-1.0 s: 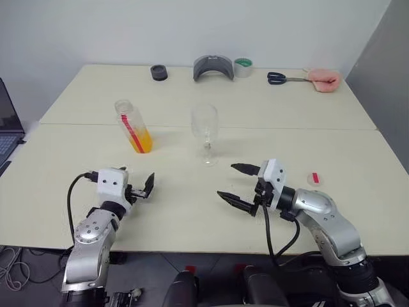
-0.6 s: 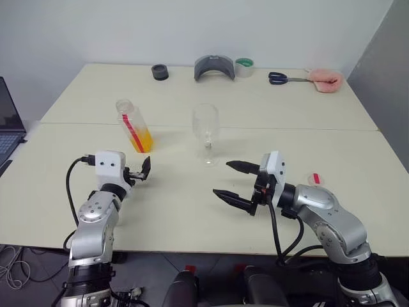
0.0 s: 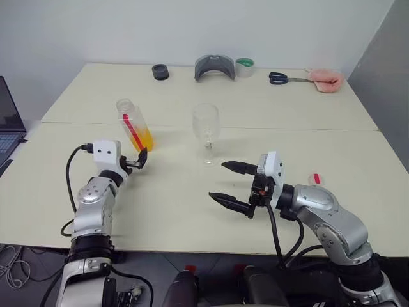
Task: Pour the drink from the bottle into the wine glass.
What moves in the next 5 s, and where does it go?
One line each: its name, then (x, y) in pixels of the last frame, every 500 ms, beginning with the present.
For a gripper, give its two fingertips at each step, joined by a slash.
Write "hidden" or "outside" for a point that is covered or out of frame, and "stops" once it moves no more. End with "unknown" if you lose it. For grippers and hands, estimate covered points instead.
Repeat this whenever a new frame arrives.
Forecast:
clear bottle with red stripe: (135, 127) (135, 127) (135, 127) (142, 123) (159, 109) (181, 84) (179, 83) (177, 79) (177, 77) (175, 73) (174, 71)
left gripper: (146, 147)/(113, 145) (152, 135)/(118, 132) (151, 127)/(118, 123) (152, 120)/(129, 116) (168, 111)/(151, 99) (189, 95)/(183, 71) (185, 95)/(184, 71) (181, 92)/(183, 67) (179, 91)/(184, 65) (177, 87)/(182, 61) (176, 85)/(180, 59)
right gripper: (221, 164)/(208, 193) (220, 163)/(208, 191) (220, 162)/(206, 191) (223, 157)/(209, 185) (233, 142)/(215, 168) (243, 123)/(220, 146) (243, 123)/(221, 145) (245, 123)/(223, 144) (246, 122)/(224, 143) (243, 128)/(221, 149) (241, 129)/(219, 151)

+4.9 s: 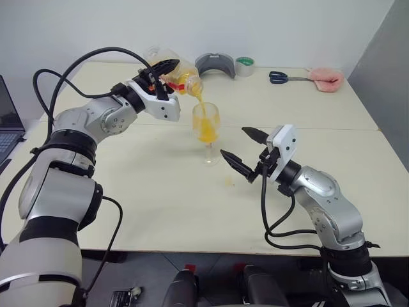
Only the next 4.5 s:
clear bottle with red stripe: (173, 72) (176, 68) (177, 69) (177, 67) (179, 66) (181, 66) (156, 80) (134, 117) (131, 128) (132, 130)
left gripper: (175, 86)/(180, 60) (178, 83)/(183, 57) (178, 83)/(184, 58) (179, 82)/(185, 56) (182, 80)/(186, 55) (185, 79)/(187, 53) (164, 82)/(146, 72) (143, 114)/(120, 111) (144, 130)/(116, 127) (149, 141)/(116, 136)
right gripper: (242, 129)/(220, 150) (238, 132)/(217, 155) (236, 134)/(215, 157) (236, 135)/(215, 158) (235, 137)/(214, 159) (235, 138)/(214, 160) (230, 140)/(210, 165) (214, 145)/(198, 172) (210, 148)/(194, 176) (215, 154)/(199, 182)

